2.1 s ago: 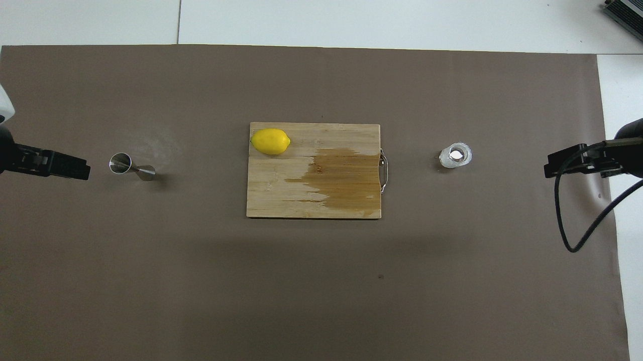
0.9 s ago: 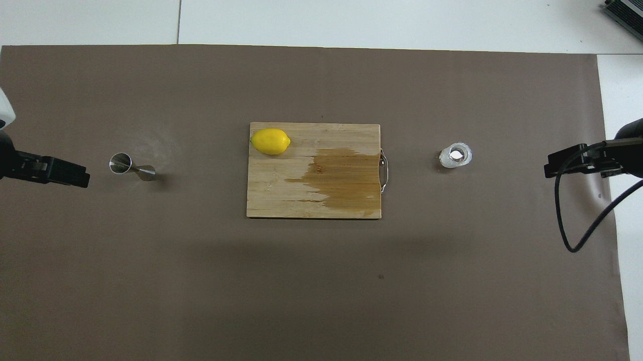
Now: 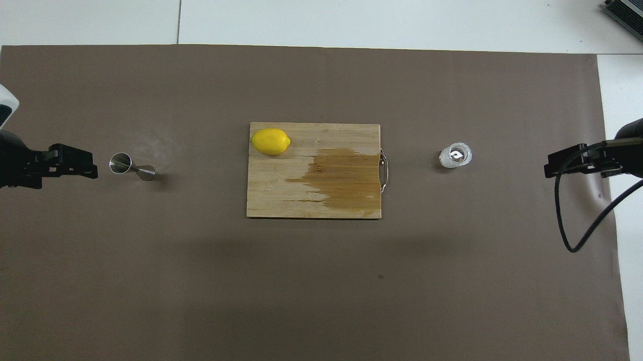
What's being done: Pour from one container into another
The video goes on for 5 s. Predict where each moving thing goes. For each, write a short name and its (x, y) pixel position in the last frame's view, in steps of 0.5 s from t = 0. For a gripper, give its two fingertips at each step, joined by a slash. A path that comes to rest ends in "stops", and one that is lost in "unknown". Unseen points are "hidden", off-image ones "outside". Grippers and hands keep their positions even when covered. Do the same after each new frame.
robot's left gripper: (93, 171)/(40, 182) (93, 171)/(58, 201) (92, 163)/(84, 205) (84, 153)/(101, 191) (97, 162)/(121, 191) (102, 161)/(127, 185) (112, 156)/(139, 179) (108, 154)/(135, 178) (110, 155)/(134, 174) (114, 156)/(133, 172) (116, 157)/(130, 169)

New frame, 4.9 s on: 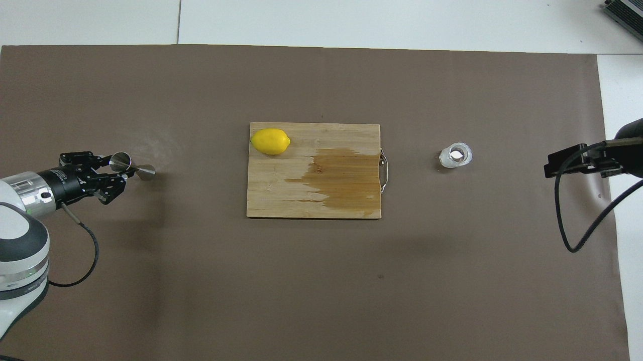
steel jigger: (132, 166) (133, 166) (134, 166) (136, 166) (137, 164) (136, 159) (139, 150) (163, 147) (198, 143) (255, 138) (316, 136)
robot's left gripper: (116, 157)/(130, 169) (116, 157)/(131, 169) (121, 156)/(135, 168) (121, 156)/(135, 168) (121, 153)/(135, 166) (120, 149)/(134, 162) (123, 139)/(137, 154) (153, 135)/(165, 151) (184, 131)/(195, 149) (247, 124)/(261, 143) (309, 125)/(323, 144)

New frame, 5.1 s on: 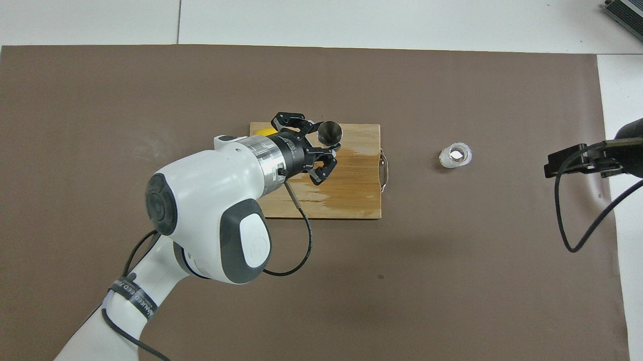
steel jigger: (330, 135) (362, 152) (362, 159) stops
robot's left gripper: (321, 124)/(335, 143) (356, 140)/(368, 157) (355, 148)/(367, 165) (353, 151)/(364, 167) (352, 150)/(364, 168) (345, 145)/(367, 176) (338, 132)/(361, 167) (310, 128)/(318, 171) (281, 127)/(265, 167) (225, 120)/(196, 152) (140, 127)/(99, 146)

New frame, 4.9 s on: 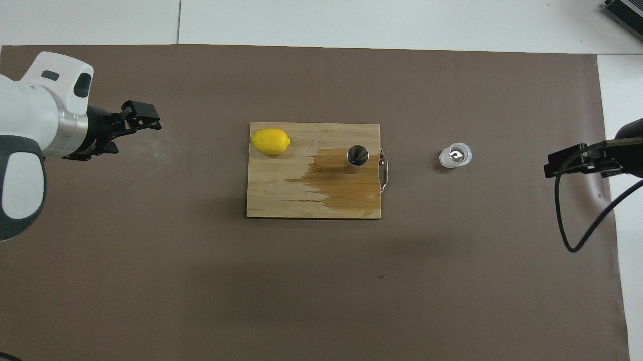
robot's left gripper: (156, 124)/(117, 146) (91, 139)/(46, 147) (35, 152)/outside outside (50, 164)/outside (65, 176)/(9, 172) (61, 186)/(3, 181) stops
robot's right gripper: (602, 170)/(549, 171) (602, 170)/(549, 171) (604, 174)/(552, 178) (593, 153)/(557, 179) (557, 139)/(542, 172) (500, 135)/(493, 168) (478, 135)/(472, 168) (463, 137)/(459, 170) (454, 141)/(450, 173) (452, 144)/(448, 175) (450, 147)/(447, 169)

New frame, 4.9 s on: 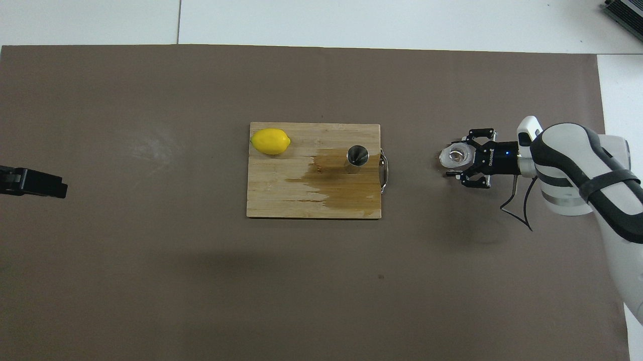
small clear glass: (456, 156) (453, 156) (442, 144) (420, 136) (399, 138) (385, 143) (379, 146) (373, 147) stops
robot's right gripper: (452, 144)/(448, 171) (448, 149)/(446, 167) (439, 135)/(436, 153) (419, 127)/(416, 146) (399, 132)/(396, 152) (390, 136)/(388, 156) (387, 137)/(386, 158) stops

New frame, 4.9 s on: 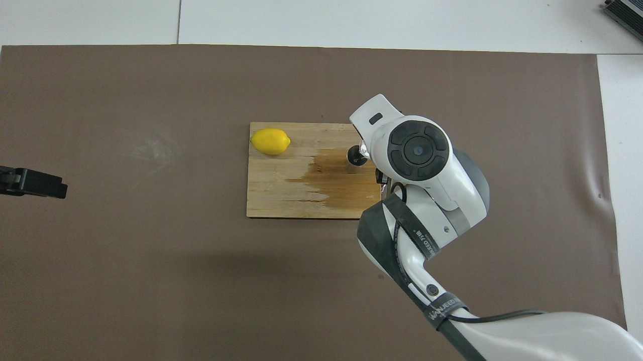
small clear glass: (369, 149) (371, 147) (372, 145) (378, 137) (404, 123) (445, 122) (480, 129) (481, 138) (457, 148) (450, 156) (450, 156)
robot's right gripper: (385, 134)/(382, 156) (386, 134)/(382, 156) (389, 133)/(383, 154) (389, 131)/(381, 152) (409, 118)/(398, 138) (451, 111)/(440, 130) (480, 126)/(471, 145) (479, 132)/(469, 149) (455, 143)/(447, 159) (448, 147)/(441, 164) (455, 137)/(443, 169)

